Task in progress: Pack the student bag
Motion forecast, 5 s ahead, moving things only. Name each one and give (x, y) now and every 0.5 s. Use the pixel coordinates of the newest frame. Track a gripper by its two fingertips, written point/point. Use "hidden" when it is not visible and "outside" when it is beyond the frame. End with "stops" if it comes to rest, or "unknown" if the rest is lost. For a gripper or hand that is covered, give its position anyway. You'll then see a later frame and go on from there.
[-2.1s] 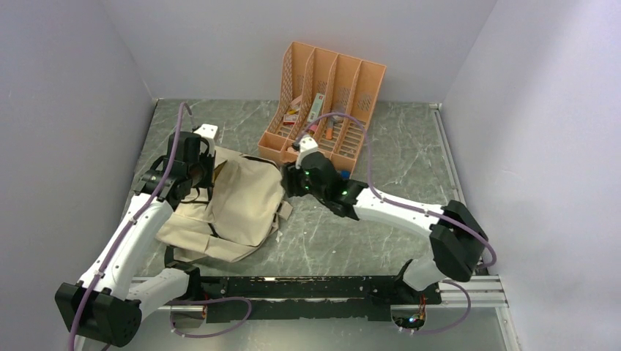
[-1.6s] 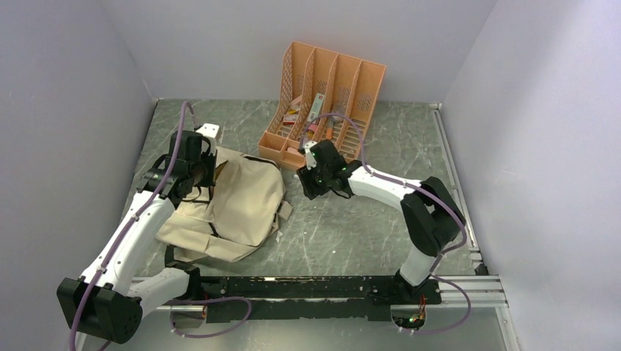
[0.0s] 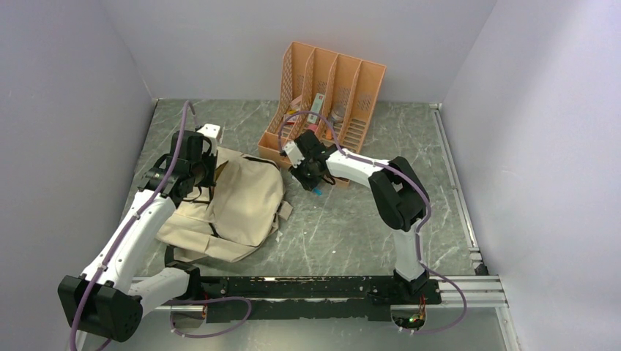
white marker with blue cap: (308, 183) (309, 187) (296, 189) (275, 190) (251, 190) (225, 187) (217, 185) hidden hidden (228, 185) (228, 184)
robot's right gripper: (305, 189)/(308, 185) (309, 195)/(312, 192) (306, 190)/(308, 188) (307, 170)/(307, 170) (248, 198)/(248, 198) (222, 187)/(222, 187) (209, 178)/(209, 178) (200, 179)/(207, 180) (224, 169)/(233, 166) (231, 191)/(238, 189) (233, 191)/(239, 187)

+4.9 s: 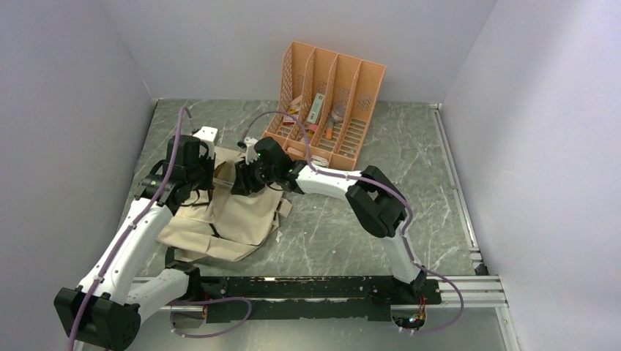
robot's right gripper: (232, 192)/(239, 188) (234, 190)/(240, 185) (233, 191)/(239, 185) (233, 192)/(234, 190) (224, 184)/(226, 184) (204, 181)/(206, 181) (204, 198)/(206, 198) (208, 197)/(215, 195) (229, 183)/(237, 180) (261, 179)/(278, 174) (281, 194)/(302, 192)

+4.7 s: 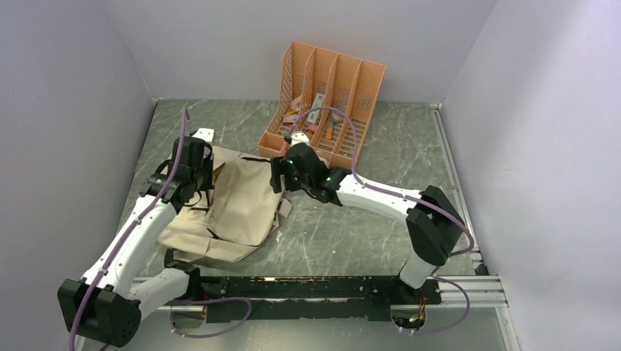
beige backpack: (223, 206) (223, 206) (219, 204) (216, 189) (225, 182) (253, 200) (275, 210) (281, 211) stops
robot's left gripper: (207, 178)/(207, 178) (200, 175)/(201, 175) (198, 175)/(198, 175) (179, 156)/(180, 156) (185, 152)/(185, 152) (229, 172)/(231, 172) (269, 187)/(272, 188) (271, 189)/(273, 189) (266, 188)/(266, 188) (265, 193)/(265, 193) (266, 196)/(267, 196)
robot's right gripper: (272, 181)/(293, 176) (274, 193)/(294, 192) (267, 196)/(272, 196) (236, 157)/(237, 157) (259, 144)/(260, 144) (302, 183)/(302, 183) (333, 201)/(333, 201) (340, 180)/(353, 182) (306, 187)/(319, 187) (279, 196)/(296, 197) (277, 199)/(290, 200)

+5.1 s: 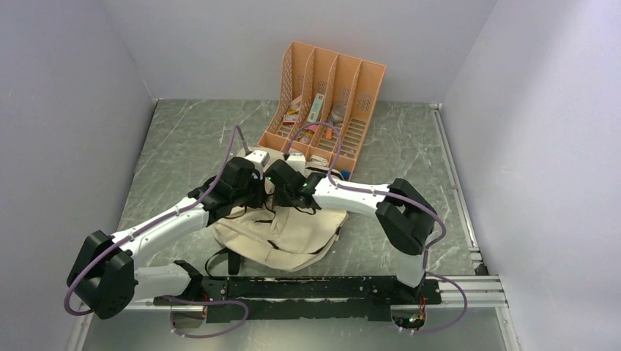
robot's left gripper: (266, 196)/(267, 197) (273, 198)/(273, 198) (284, 200)/(287, 201) (271, 188)/(283, 191) (230, 195)/(246, 190) (217, 205)/(232, 196) (213, 205)/(227, 196) (212, 205)/(226, 195) (211, 206)/(225, 196) (223, 202)/(237, 197) (259, 204)/(272, 207)
robot's right gripper: (279, 199)/(288, 200) (290, 199)/(291, 199) (293, 196)/(294, 196) (301, 183)/(311, 183) (282, 185)/(288, 179) (262, 217)/(263, 213) (263, 223)/(264, 219) (263, 228)/(264, 222) (263, 223)/(263, 222) (268, 204)/(268, 204) (273, 190)/(273, 190)

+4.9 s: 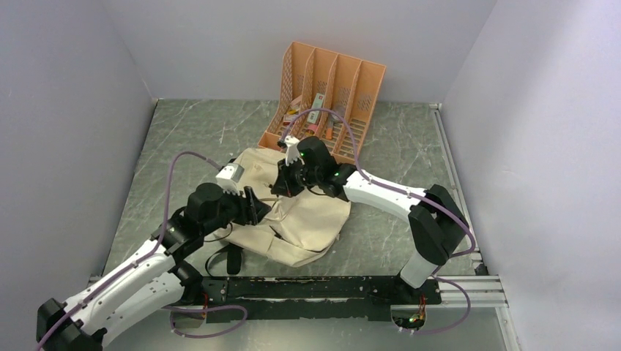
robot's left gripper: (257, 204)/(270, 207) (266, 203)/(279, 208) (272, 211)/(281, 216) (274, 220)/(274, 220) (274, 228)/(274, 228) (272, 228)/(273, 229) (270, 225)/(271, 225) (263, 190)/(285, 197) (205, 159)/(230, 157) (179, 178)/(208, 174) (173, 182)/(203, 176)
robot's right gripper: (273, 190)/(273, 190) (272, 191)/(272, 191) (272, 195)/(272, 195) (274, 200)/(274, 200) (285, 187)/(285, 187) (299, 167)/(299, 167) (300, 160)/(300, 160) (307, 133)/(321, 126) (343, 153)/(372, 146) (371, 161)/(401, 164) (377, 164)/(408, 168)

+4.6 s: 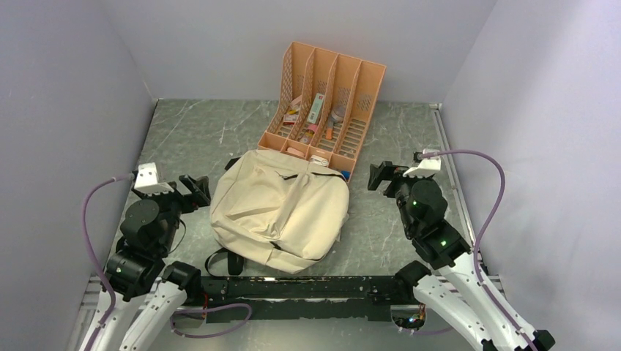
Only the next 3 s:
robot's right gripper: (373, 164)/(404, 167) (377, 164)/(408, 167) (376, 162)/(407, 165) (379, 158)/(410, 164) (388, 157)/(419, 166) (395, 152)/(426, 161) (378, 154)/(409, 158)

